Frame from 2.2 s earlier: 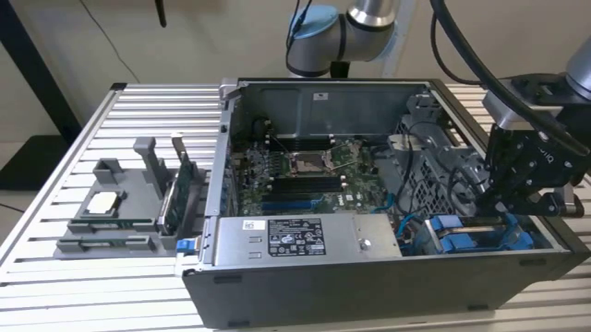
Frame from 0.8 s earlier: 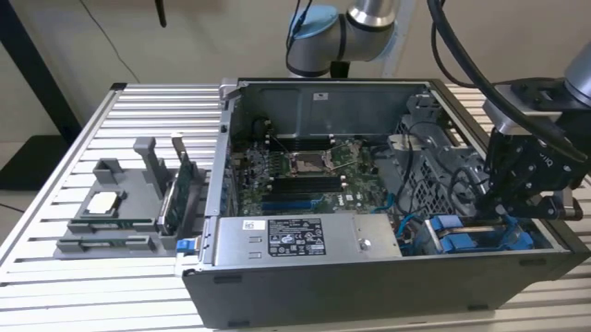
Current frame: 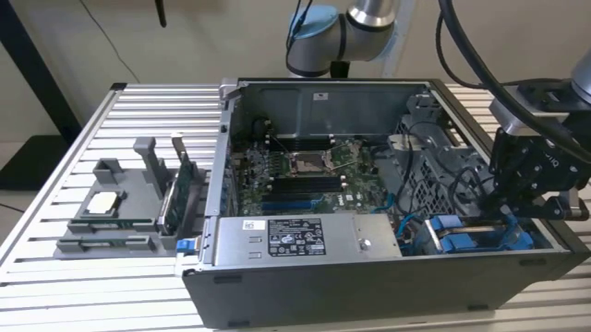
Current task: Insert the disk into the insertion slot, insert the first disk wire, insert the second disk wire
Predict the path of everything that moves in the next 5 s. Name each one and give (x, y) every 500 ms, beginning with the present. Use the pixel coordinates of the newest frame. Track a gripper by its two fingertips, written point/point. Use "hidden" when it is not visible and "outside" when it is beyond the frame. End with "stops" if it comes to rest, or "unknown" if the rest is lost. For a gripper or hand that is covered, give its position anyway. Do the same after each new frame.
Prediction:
gripper: (491, 210)/(494, 216) (490, 210)/(494, 216) (490, 209)/(494, 215) (493, 209)/(496, 215) (492, 210)/(496, 216) (491, 212)/(494, 218) (489, 214)/(493, 220) (489, 209)/(496, 220) (493, 205)/(500, 215) (497, 199)/(504, 209) (501, 194)/(508, 205)

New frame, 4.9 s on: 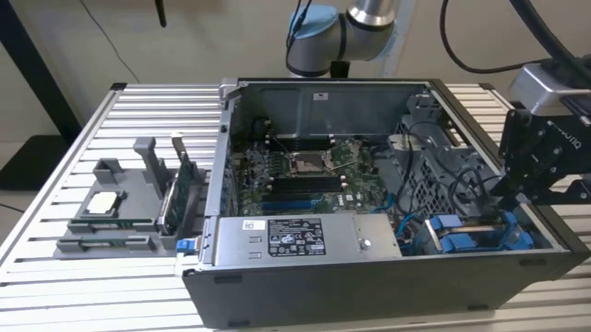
gripper: (500, 195)/(508, 206) (502, 192)/(510, 203) (503, 192)/(510, 202) (504, 191)/(511, 202) (506, 191)/(514, 202) (509, 190)/(517, 200) (514, 185)/(522, 196) stops

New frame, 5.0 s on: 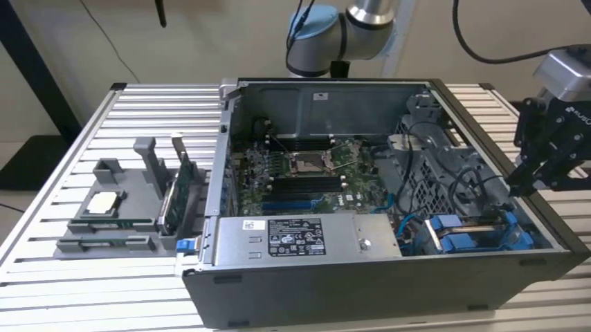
gripper: (515, 183)/(523, 193) (516, 183)/(523, 193) (518, 186)/(521, 190) (518, 186)/(521, 190) (515, 184)/(518, 188) (511, 182)/(514, 186) (507, 181)/(510, 185) (504, 181)/(507, 185) (500, 180)/(503, 184) (496, 178)/(498, 182) (488, 178)/(491, 182)

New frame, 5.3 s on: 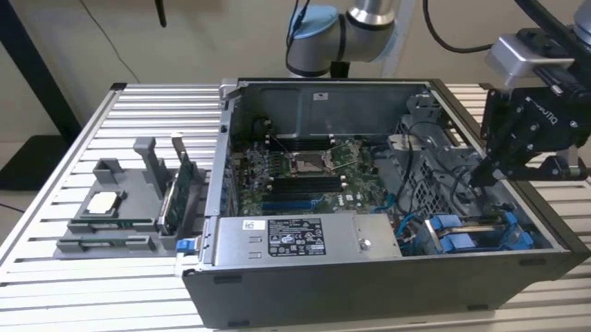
gripper: (481, 178)/(484, 182) (466, 179)/(468, 183) (457, 180)/(460, 184) (457, 180)/(459, 184) (457, 181)/(459, 185) (457, 182)/(459, 186) (457, 182)/(459, 186) (458, 183)/(460, 187) (462, 186)/(465, 190) (467, 189)/(469, 193) (470, 192)/(472, 196)

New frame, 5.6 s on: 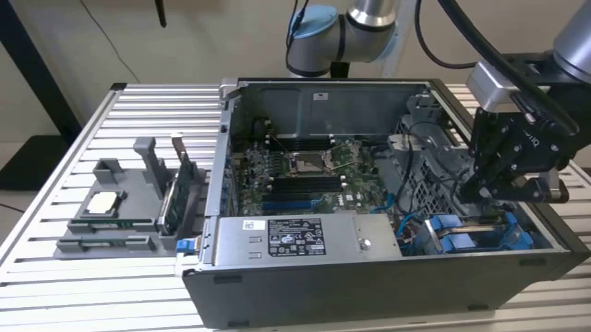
gripper: (470, 194)/(472, 199) (471, 197)/(473, 201) (474, 199)/(476, 204) (480, 201)/(483, 205) (481, 201)/(484, 205) (482, 201)/(484, 205) (483, 202)/(485, 206) (482, 204)/(484, 209) (482, 208)/(484, 212) stops

